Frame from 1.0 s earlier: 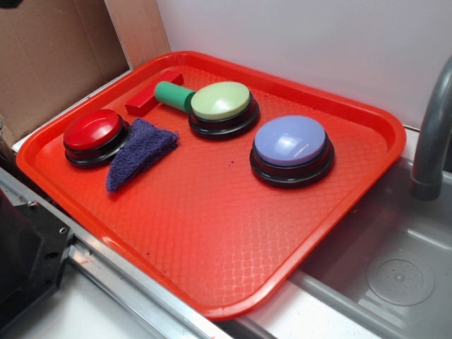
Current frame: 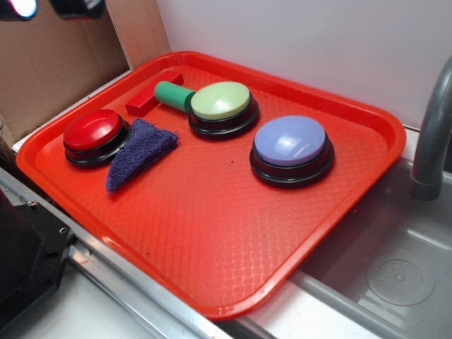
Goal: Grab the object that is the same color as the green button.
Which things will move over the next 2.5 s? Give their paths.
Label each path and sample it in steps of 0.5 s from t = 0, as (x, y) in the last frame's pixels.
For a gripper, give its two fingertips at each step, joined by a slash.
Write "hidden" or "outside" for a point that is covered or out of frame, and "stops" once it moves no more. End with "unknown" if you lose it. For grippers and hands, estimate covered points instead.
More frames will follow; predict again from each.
green cylinder: (176, 97) (176, 97) (176, 97) (176, 97) (181, 91) (184, 89)
robot's right gripper: (35, 19)/(92, 15) (104, 48)/(156, 25) (142, 80)/(182, 54) (158, 100)/(193, 75) (168, 108)/(202, 86) (171, 104)/(199, 90)

